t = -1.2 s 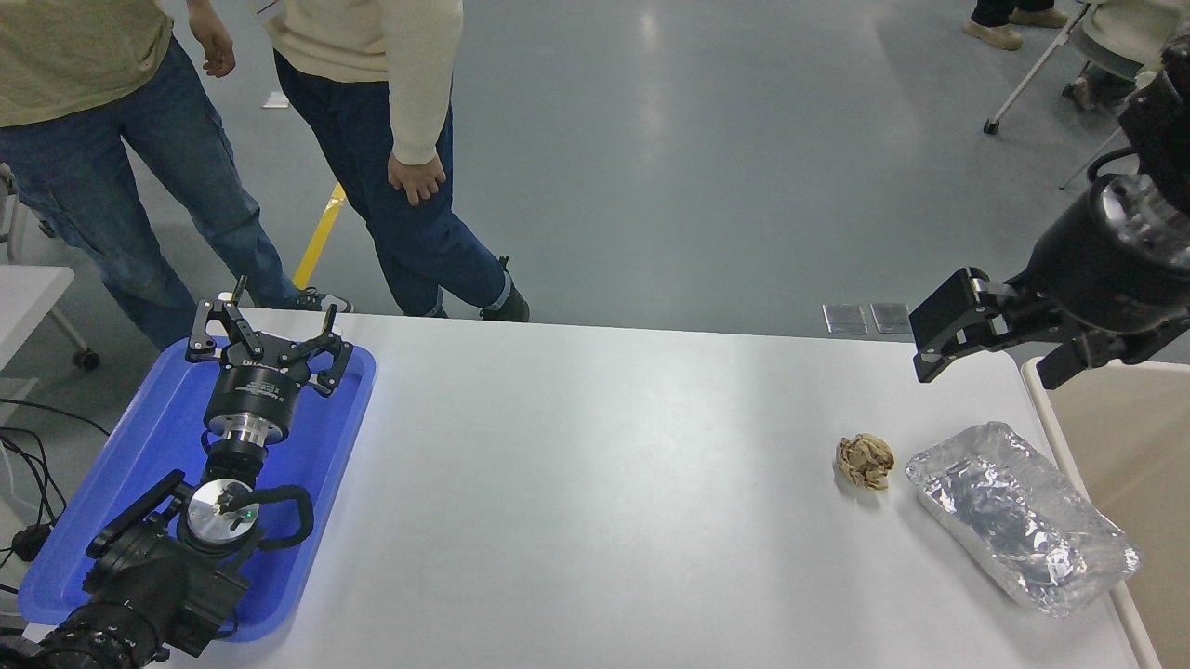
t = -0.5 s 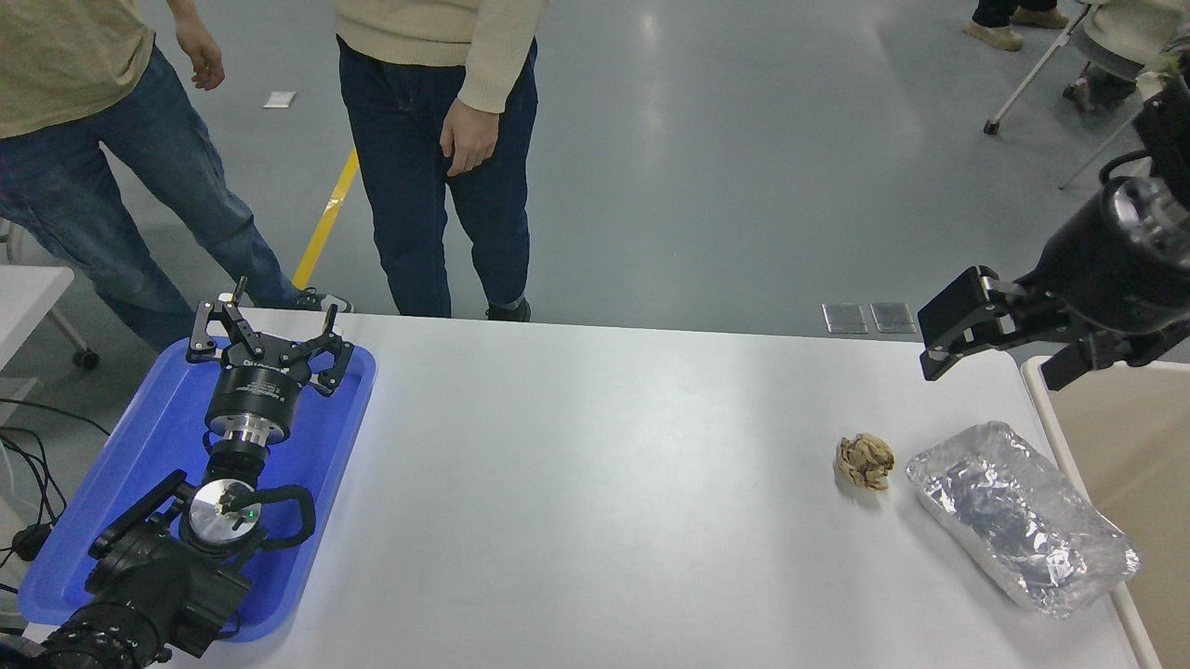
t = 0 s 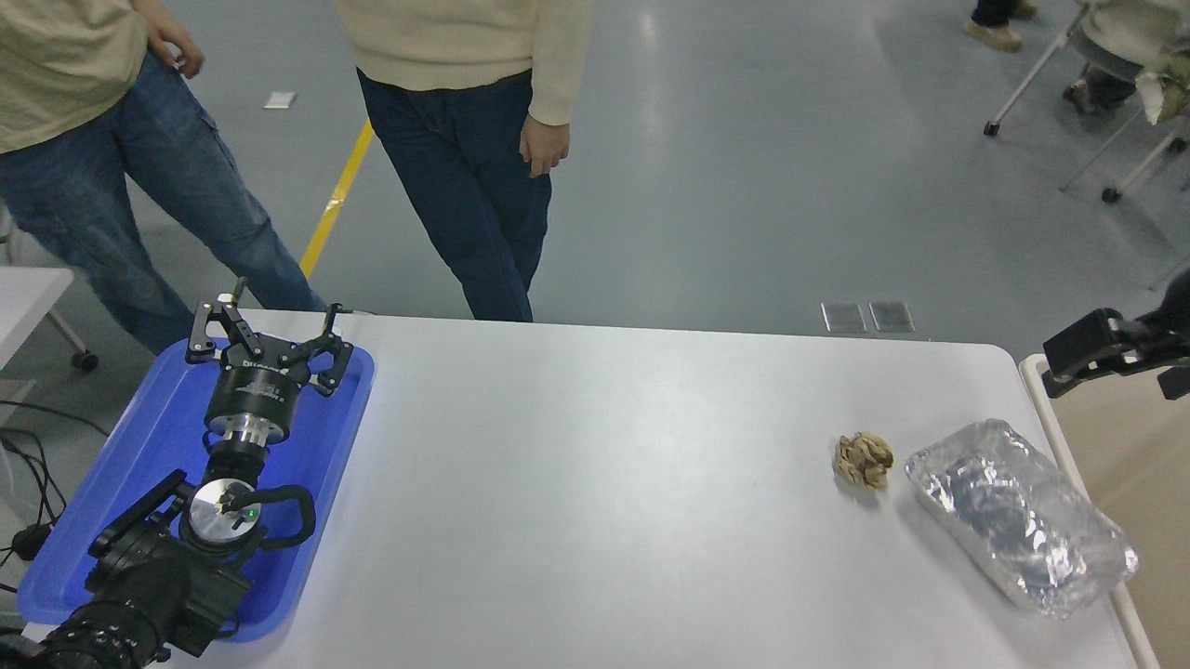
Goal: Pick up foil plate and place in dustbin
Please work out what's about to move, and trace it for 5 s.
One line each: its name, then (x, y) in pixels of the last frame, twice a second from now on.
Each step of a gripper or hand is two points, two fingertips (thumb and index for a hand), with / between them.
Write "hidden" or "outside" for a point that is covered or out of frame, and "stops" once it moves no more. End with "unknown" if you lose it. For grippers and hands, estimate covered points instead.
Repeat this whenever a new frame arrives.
crinkled aluminium foil plate: (1021, 515) (1021, 515) (1021, 515) (1021, 516) (1022, 516) (1041, 483) (1080, 399) (1107, 303) (1120, 281) (1151, 288) (1180, 345)
left hand of person in green T-shirt: outside (97, 151)/(100, 169) (96, 152)/(100, 170) (89, 155)/(94, 173) (79, 160)/(84, 178) (74, 165)/(80, 183) (69, 167)/(76, 184) (70, 166)/(77, 185) (72, 164)/(79, 182) stops
right hand of person in green T-shirt: (171, 61)/(186, 76) (259, 53)/(269, 69) (297, 58)/(306, 75) (296, 73)/(305, 89) (291, 79)/(300, 94) (282, 81)/(292, 95) stops
left hand of person in cream sweater: outside (139, 121)/(26, 82) (279, 134)/(215, 135) (394, 128)/(382, 156) (392, 109)/(392, 129) (407, 85)/(409, 103) (448, 60)/(452, 76) (579, 112)/(573, 135) (648, 60)/(637, 80) (644, 45)/(635, 62) (599, 67)/(594, 87)
right hand of person in cream sweater: (524, 160)/(532, 177) (499, 164)/(507, 184) (502, 152)/(509, 174) (520, 140)/(527, 161) (541, 132)/(548, 150) (552, 132)/(557, 150) (587, 126)/(589, 148) (738, 60)/(737, 78) (770, 22)/(768, 39) (773, 28)/(771, 45) (740, 45)/(739, 63)
robot's right gripper: (1052, 383)/(1162, 386) (1048, 436)/(1138, 431) (1015, 478)/(1095, 472) (1021, 478)/(1094, 471) (1048, 492)/(1048, 492) (1065, 478)/(1065, 478) (1133, 380)/(1133, 380) outside outside outside outside

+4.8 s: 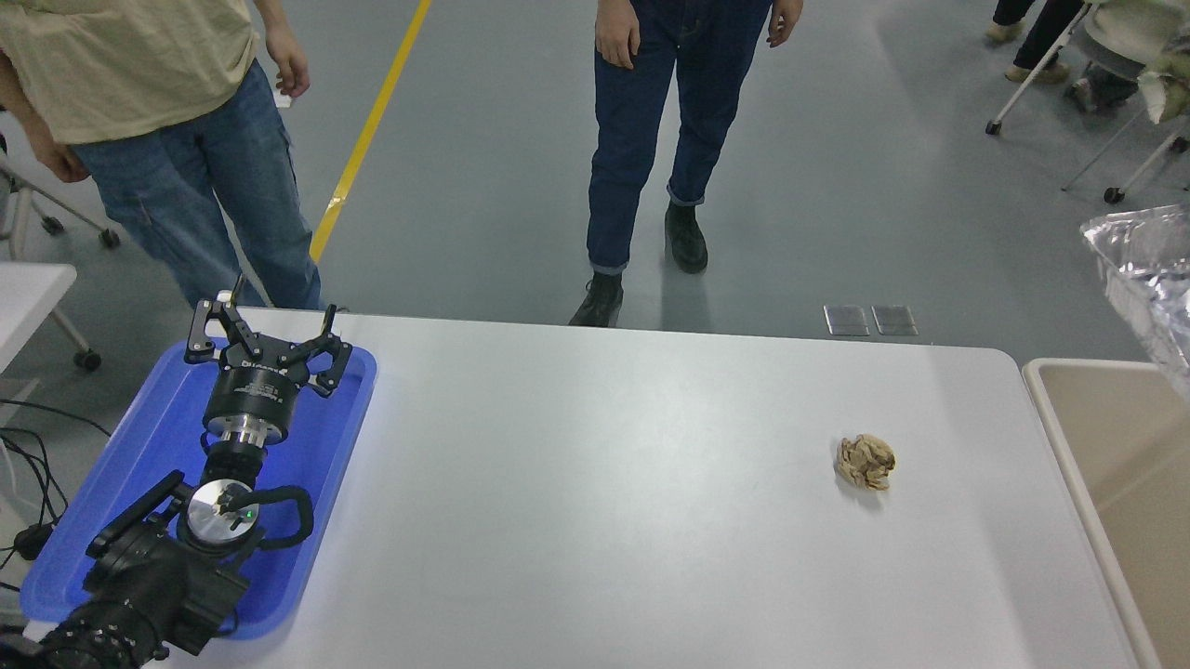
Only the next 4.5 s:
crinkled aluminium foil plate: (1177, 299) (1184, 398) (1175, 474) (1159, 495) (1151, 507) (1155, 520) hidden hidden hidden hidden
left hand of person in green T-shirt: (76, 162)/(84, 180) (80, 162)/(87, 180) (79, 162)/(87, 181) (77, 164)/(85, 182) (76, 164)/(84, 182) (82, 162)/(88, 181) (116, 156)/(121, 175) (178, 147)/(183, 165) (272, 156)/(272, 175) (335, 137)/(332, 155)
right hand of person in green T-shirt: (277, 82)/(286, 97) (279, 82)/(288, 97) (278, 84)/(287, 99) (277, 85)/(286, 100) (277, 84)/(286, 98) (283, 82)/(293, 97) (309, 78)/(318, 93) (350, 73)/(360, 87) (418, 60)/(428, 76) (497, 65)/(506, 82)
left hand of person in cream sweater: (634, 48)/(628, 69) (559, 89)/(555, 109) (515, 95)/(513, 114) (512, 97)/(511, 115) (527, 111)/(526, 129) (573, 118)/(570, 136) (615, 135)/(607, 151) (609, 164)/(597, 179) (607, 174)/(593, 188) (631, 139)/(615, 158)
right hand of person in cream sweater: (773, 30)/(772, 46) (702, 63)/(702, 83) (704, 74)/(708, 96) (709, 82)/(712, 100) (733, 83)/(736, 101) (774, 92)/(780, 110) (799, 116)/(809, 136) (808, 144)/(822, 172) (811, 157)/(830, 187) (800, 134)/(810, 157)
robot's right gripper: outside outside outside outside (1177, 486)/outside (1173, 487)/outside (1146, 435)/outside (1040, 393)/(1125, 392) (942, 401)/(1028, 399) (864, 350)/(963, 353)

